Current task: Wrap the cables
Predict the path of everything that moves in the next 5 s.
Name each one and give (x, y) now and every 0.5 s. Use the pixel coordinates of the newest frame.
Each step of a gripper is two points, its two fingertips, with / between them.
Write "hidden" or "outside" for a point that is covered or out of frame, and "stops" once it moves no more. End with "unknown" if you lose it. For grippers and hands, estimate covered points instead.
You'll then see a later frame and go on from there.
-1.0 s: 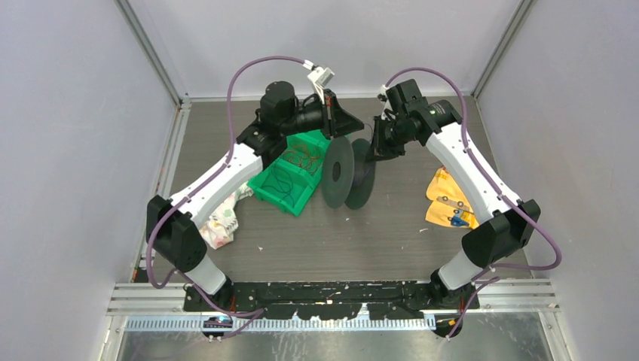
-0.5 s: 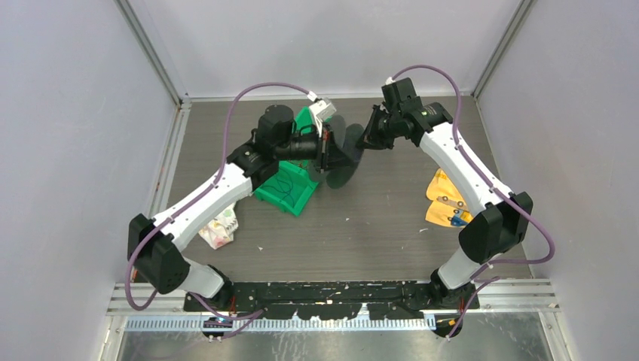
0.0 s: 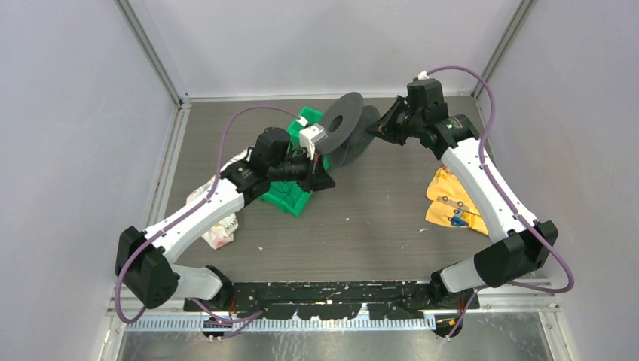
dark grey cable spool: (348, 130) (339, 132) (329, 127) (320, 116) (320, 117) (322, 124) (323, 137) (323, 139) (322, 143) (319, 159) (321, 169)
robot's left gripper: (334, 183)/(335, 184) (321, 173)/(321, 174) (315, 171)/(315, 171) (317, 165)/(317, 165) (315, 144)/(315, 145) (303, 139)/(303, 139) (303, 135)/(302, 135) (301, 133)/(300, 133) (301, 130)/(300, 131) (300, 126)/(300, 126) (295, 122)/(296, 122)
robot's right gripper: (371, 130)/(371, 130) (365, 132)/(365, 132) (358, 133)/(358, 133) (351, 124)/(351, 124) (350, 126)/(350, 126) (351, 131)/(351, 131) (354, 142)/(354, 142) (353, 145)/(353, 145) (353, 149)/(353, 149) (351, 157)/(351, 157) (353, 166)/(353, 166)

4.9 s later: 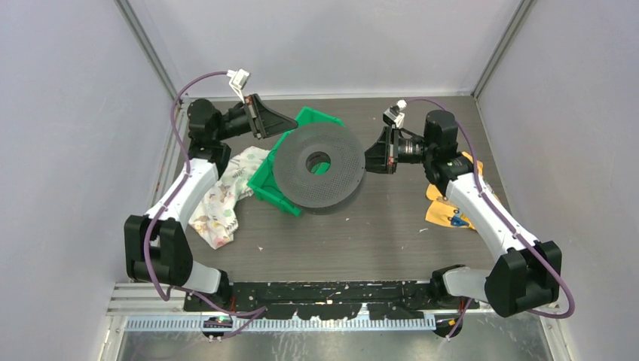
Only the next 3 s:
dark grey cable spool: (319, 168) (330, 177) (346, 185) (351, 187) (345, 190) (339, 191) (339, 191)
robot's left gripper: (296, 122)/(297, 123) (282, 118)/(284, 117) (274, 115)/(276, 114) (273, 120)/(276, 119) (273, 121)/(276, 120) (273, 122)/(276, 120) (272, 116)/(276, 113)
robot's right gripper: (352, 165)/(352, 165) (360, 175)/(360, 175) (375, 190)/(375, 190) (379, 195)/(379, 195) (378, 197)/(385, 208) (391, 185)/(406, 199) (437, 133)/(468, 149)

